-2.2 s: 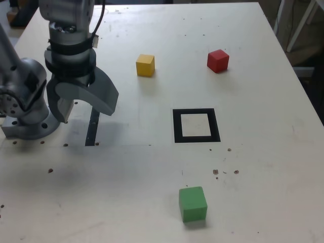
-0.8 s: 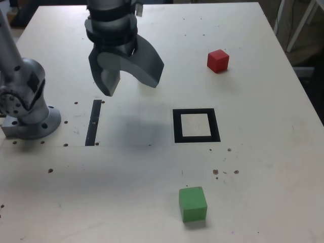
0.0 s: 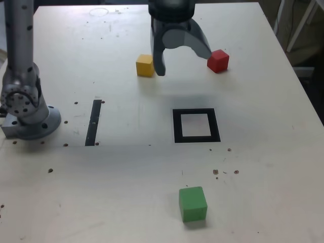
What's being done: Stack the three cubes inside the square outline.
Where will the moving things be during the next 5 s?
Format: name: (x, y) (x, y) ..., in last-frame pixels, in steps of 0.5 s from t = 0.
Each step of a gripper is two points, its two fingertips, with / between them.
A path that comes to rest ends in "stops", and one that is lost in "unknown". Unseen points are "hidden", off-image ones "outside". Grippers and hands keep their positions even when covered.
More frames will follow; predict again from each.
red cube: (218, 61) (218, 61) (218, 61) (218, 61) (218, 61) (215, 61) (209, 64) (200, 68) (192, 87) (191, 106) (193, 115)
gripper: (205, 69)/(164, 69) (218, 55)/(182, 58) (232, 52)/(199, 55) (234, 62)/(204, 65) (229, 65)/(206, 67) (216, 67)/(206, 67) (213, 68)/(203, 68) (201, 74)/(189, 73) (197, 95)/(184, 94) (198, 111)/(184, 111) (199, 121)/(186, 120)

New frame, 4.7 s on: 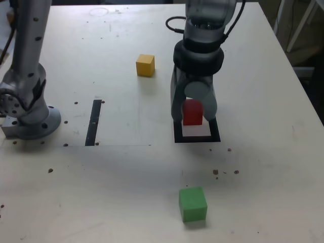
red cube: (192, 112) (194, 117) stops
yellow cube: (145, 66) (145, 66) (145, 66) (145, 66) (145, 66) (145, 66) (145, 66) (146, 66) (147, 65) (148, 66) (158, 63)
gripper: (199, 118)/(185, 117) (200, 123)/(186, 121) (225, 123)/(182, 120) (212, 108)/(170, 104) (180, 77)/(141, 67) (162, 62)/(125, 50) (168, 70)/(134, 58) (164, 76)/(136, 65) (153, 73)/(140, 69) (151, 73)/(142, 69) (161, 68)/(151, 64)

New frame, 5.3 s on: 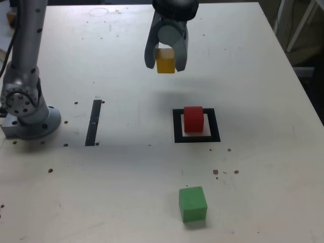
yellow cube: (166, 61) (174, 73) (183, 85) (192, 97) (193, 101) (194, 104) hidden hidden hidden hidden hidden
gripper: (169, 68)/(158, 65) (177, 88)/(165, 85) (192, 98)/(180, 95) (194, 105)/(182, 102) (194, 109)/(182, 106) (224, 117)/(181, 104) (222, 107)/(177, 95) (220, 104)/(172, 90) (213, 140)/(160, 122) (203, 174)/(147, 163) (208, 206)/(153, 196)

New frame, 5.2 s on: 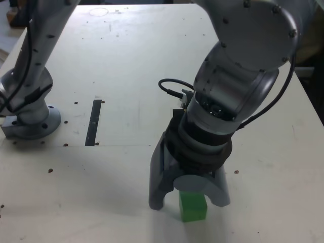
green cube: (193, 204) (193, 204) (193, 204) (196, 207) (192, 196) (178, 149) (178, 95) (185, 81) (191, 83) (194, 85) (197, 88)
gripper: (211, 205)/(159, 196) (218, 218)/(170, 207) (205, 222)/(176, 214) (196, 217)/(181, 213) (195, 216)/(181, 211) (183, 159)/(168, 155) (181, 106)/(168, 102) (188, 91)/(176, 87) (194, 92)/(182, 89) (198, 95)/(186, 92) (230, 102)/(183, 89)

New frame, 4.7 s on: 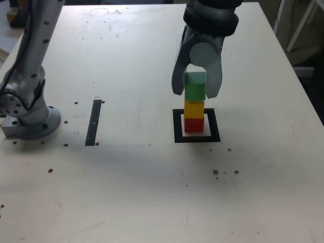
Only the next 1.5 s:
gripper: (203, 97)/(186, 93) (229, 102)/(182, 89) (216, 78)/(167, 67) (151, 80)/(104, 68)

